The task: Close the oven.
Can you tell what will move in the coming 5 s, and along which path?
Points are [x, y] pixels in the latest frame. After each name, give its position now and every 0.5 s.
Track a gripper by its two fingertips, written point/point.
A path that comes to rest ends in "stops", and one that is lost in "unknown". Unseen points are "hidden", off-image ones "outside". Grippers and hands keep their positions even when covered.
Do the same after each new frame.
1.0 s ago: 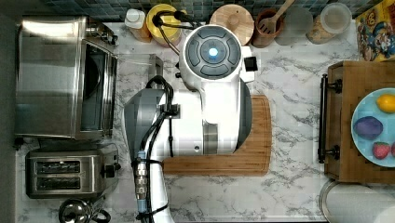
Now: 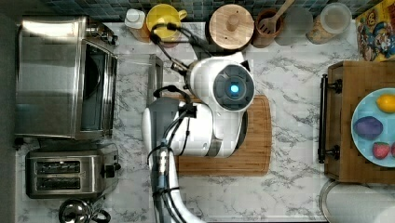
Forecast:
gripper: [194, 74]/[189, 72] [183, 93]/[179, 92] [182, 99]/[178, 98] [177, 103]/[174, 102] [168, 101]/[164, 100] [163, 102]/[159, 102] [163, 101]/[159, 100] [162, 100]/[159, 99] [160, 99]/[156, 98] [157, 97]/[152, 97] [150, 95]/[145, 95]

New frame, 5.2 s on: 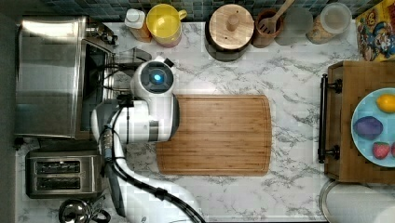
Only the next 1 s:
glass toaster oven door: [128, 94] [115, 93] [102, 92]
gripper: [143, 92]/[138, 92] [115, 83]/[109, 84] [76, 91]/[70, 93]

